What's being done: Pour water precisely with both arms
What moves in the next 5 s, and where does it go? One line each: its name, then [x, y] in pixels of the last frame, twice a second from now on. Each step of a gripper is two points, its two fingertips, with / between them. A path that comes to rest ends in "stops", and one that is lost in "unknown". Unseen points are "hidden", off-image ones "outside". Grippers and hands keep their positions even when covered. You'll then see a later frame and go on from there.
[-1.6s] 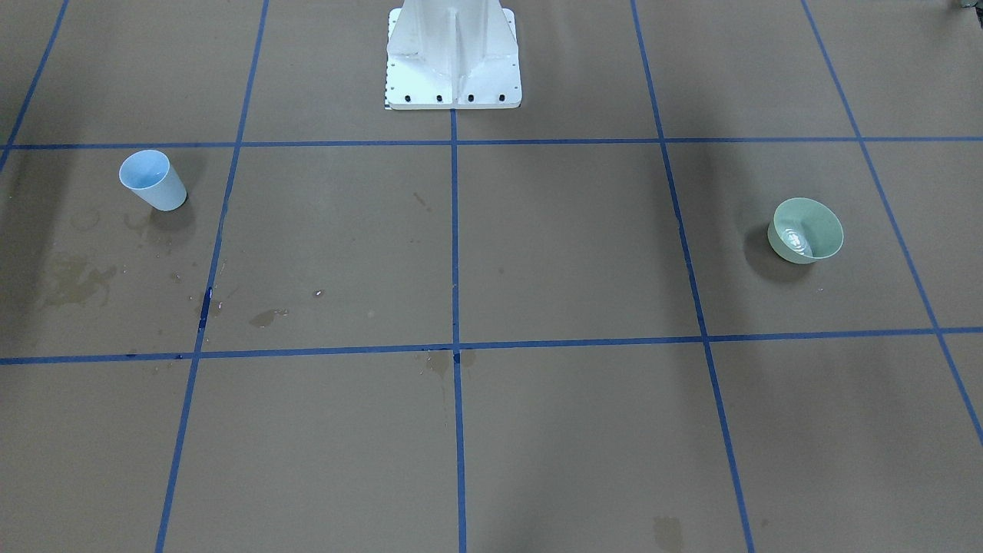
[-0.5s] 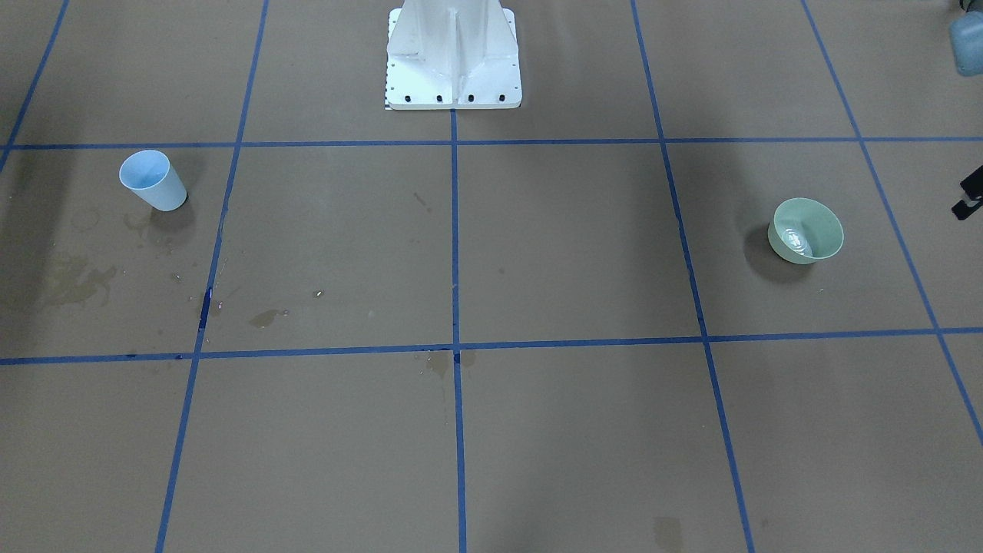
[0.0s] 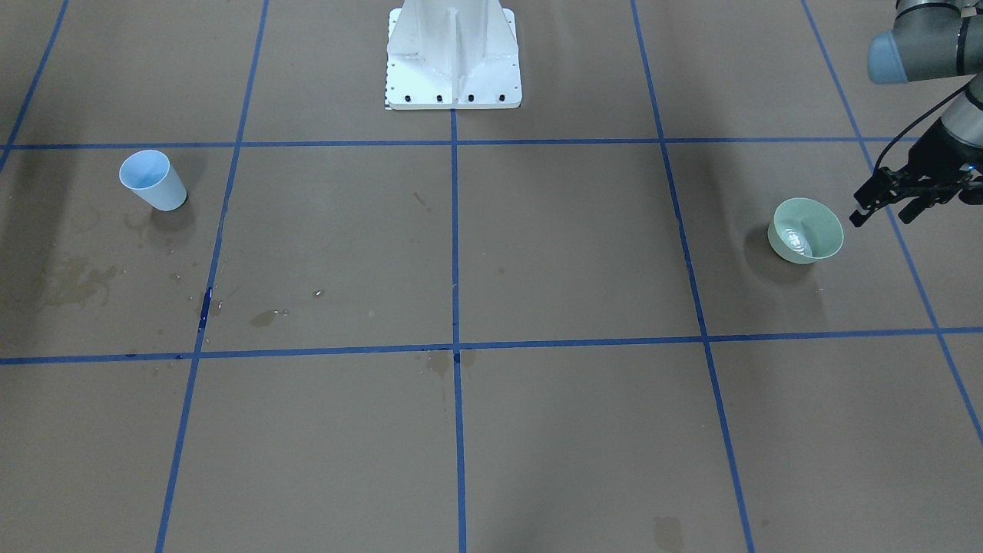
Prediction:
pale green bowl: [805, 230] [805, 230] [804, 230] [795, 228] [785, 225] [712, 233] [598, 248] [499, 262] [484, 266] [469, 271] [456, 275]
robot's left gripper: [903, 222]/[857, 224] [872, 230]/[827, 233] [850, 231]/[810, 233] [822, 232]/[819, 233] [816, 220]/[815, 220] [738, 237]/[737, 237] [584, 246]/[583, 246] [525, 253]/[524, 253] [487, 264]/[486, 264] [495, 265]/[474, 272] [528, 252]/[477, 269]

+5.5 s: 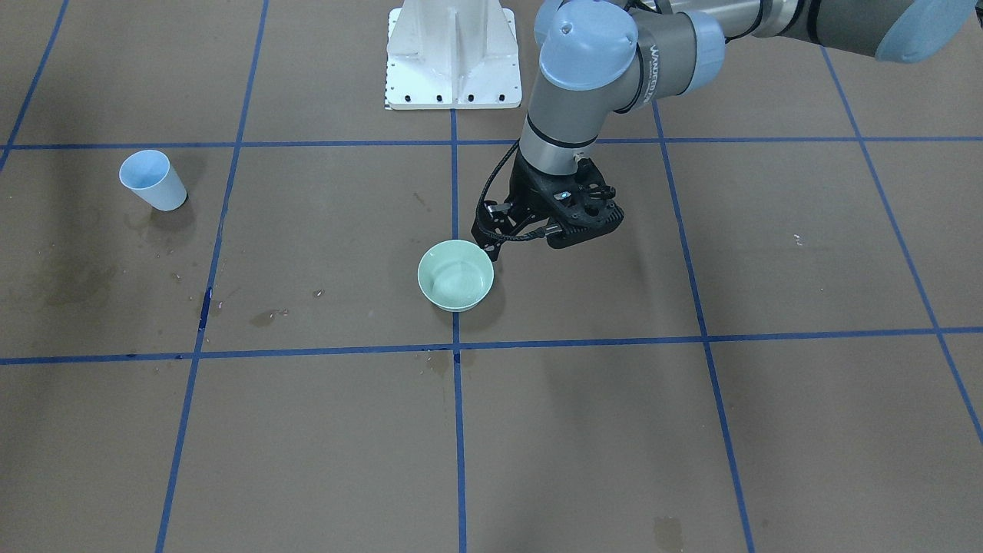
robot's right gripper: outside outside outside outside [70, 92]/[7, 56] [127, 86]/[72, 51] [166, 90]/[116, 56] [184, 115]/[137, 83] [198, 139]/[153, 110] [196, 166]/[154, 138] [185, 181]/[143, 152]

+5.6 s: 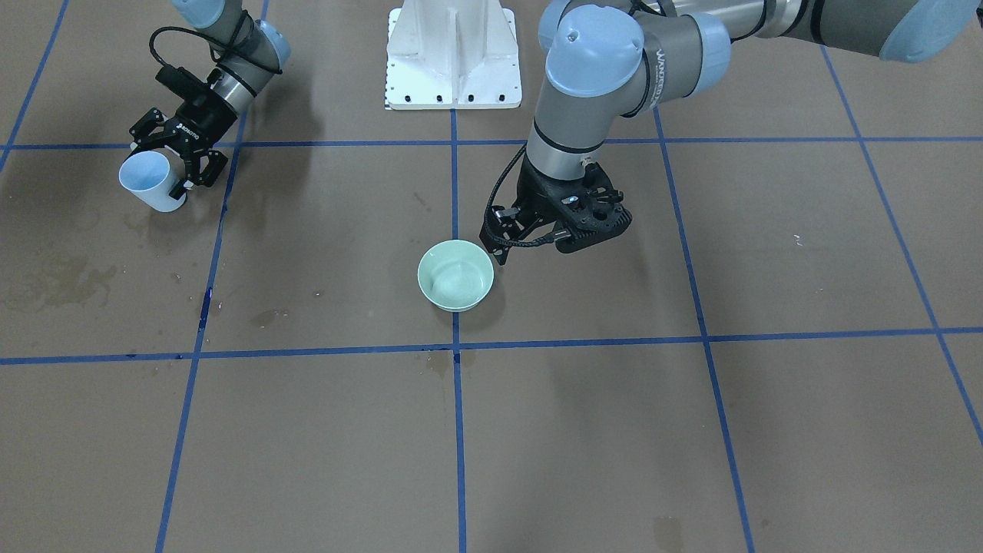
light blue cup: [154, 180] [151, 185] [149, 190] [143, 202] [137, 215] [163, 224] [209, 230] [255, 237] [298, 231] [339, 217] [380, 203]
robot's left gripper: [554, 240]/[500, 258] [554, 240]/[500, 259] [555, 241]/[501, 259] [555, 241]/[501, 259] [558, 243]/[504, 261] [595, 257]/[537, 273] [646, 275]/[585, 291] [673, 283]/[611, 298] [717, 294]/[652, 307] [730, 295]/[666, 309] [739, 295]/[675, 309]
robot's right gripper: [175, 195]/[133, 166] [174, 207]/[134, 179] [163, 212]/[131, 190] [152, 217]/[117, 192] [144, 234]/[103, 210] [183, 260]/[135, 247] [224, 264]/[173, 261] [283, 263]/[230, 268] [338, 250]/[291, 270] [382, 224]/[342, 252] [414, 203]/[383, 235]

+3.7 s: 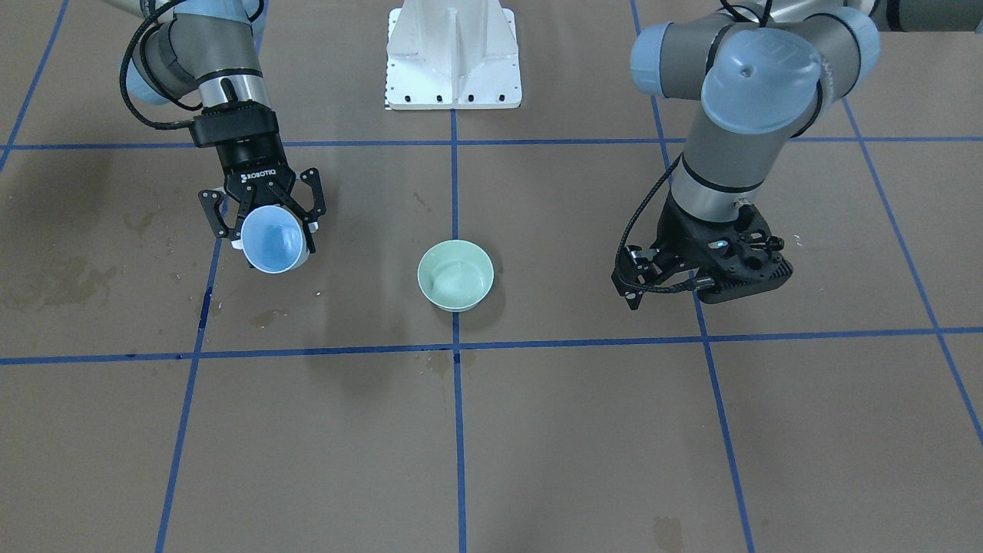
light blue cup: [273, 240] [314, 226] [355, 212] [388, 204] [398, 215] [408, 227] [418, 236] [426, 241] [434, 245] [433, 243] [428, 239]
robot's left gripper: [693, 288]/[630, 302] [724, 296]/[659, 309] [732, 294]/[668, 308] [745, 297]/[681, 311] [760, 303]/[694, 317] [774, 303]/[710, 317] [780, 301]/[716, 315] stops
robot's right gripper: [309, 257]/[257, 269] [358, 241]/[313, 265] [397, 213]/[361, 244] [420, 205]/[390, 238] [427, 219]/[400, 250] [431, 224]/[406, 255] [434, 231]/[410, 262] [440, 235]/[416, 265] [446, 238]/[424, 268] [437, 237]/[415, 267] [428, 232]/[407, 262]

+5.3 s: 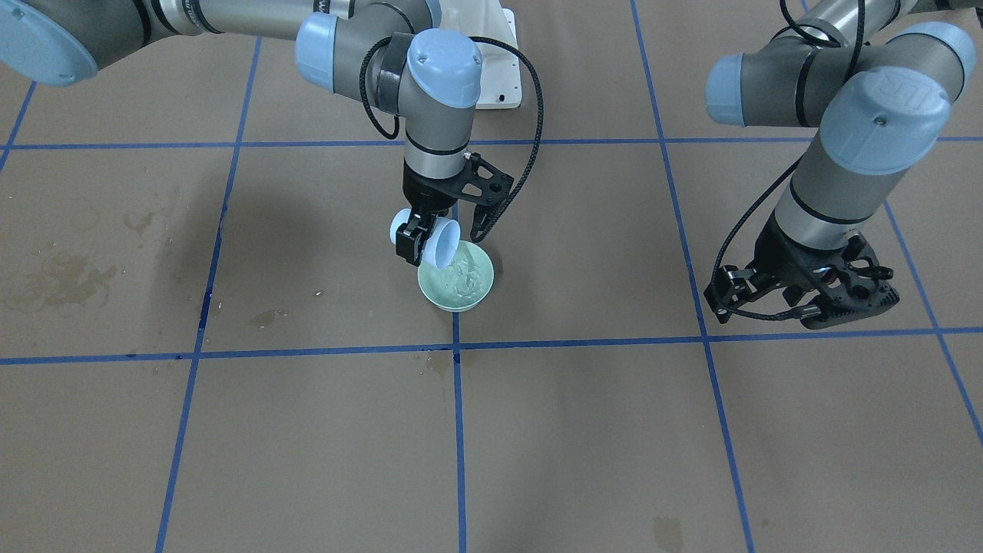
light blue cup: [425, 237] [416, 235] [407, 233] [398, 230] hidden hidden hidden hidden [2, 237] [6, 220] [9, 206]
robot's left gripper: [785, 302]/[721, 316] [784, 302]/[721, 316] [784, 301]/[721, 315] [782, 298]/[718, 312] [776, 288]/[712, 302] [771, 279]/[707, 294] [767, 277]/[704, 293] stops
robot's right gripper: [436, 229]/[416, 259] [439, 232]/[420, 262] [437, 231]/[417, 262] [416, 224]/[383, 251] [241, 250]/[185, 265] [39, 253]/outside outside [0, 269]/outside outside [18, 245]/outside [19, 234]/[1, 199]

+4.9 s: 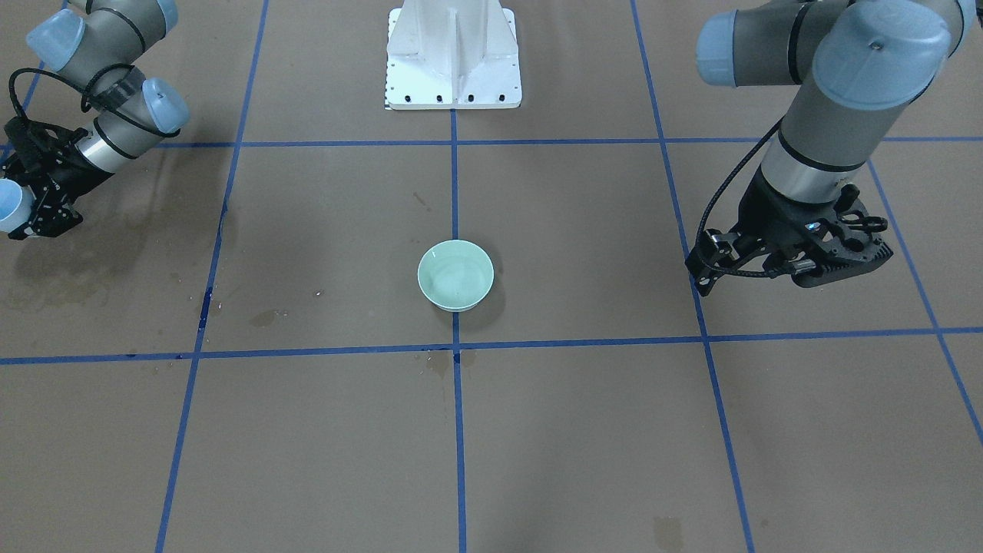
robot's left gripper: [765, 274]/[702, 289] [765, 270]/[702, 285] [765, 270]/[702, 285] [765, 270]/[702, 285] [765, 269]/[702, 285] [765, 269]/[702, 285] [765, 267]/[702, 282] [761, 259]/[698, 274] [744, 254]/[682, 268] [694, 246]/[634, 257] [609, 234]/[553, 242]
robot's right gripper: [20, 234]/[2, 200] [17, 232]/outside [13, 231]/outside [8, 232]/outside [10, 233]/outside [9, 223]/outside outside outside outside outside outside

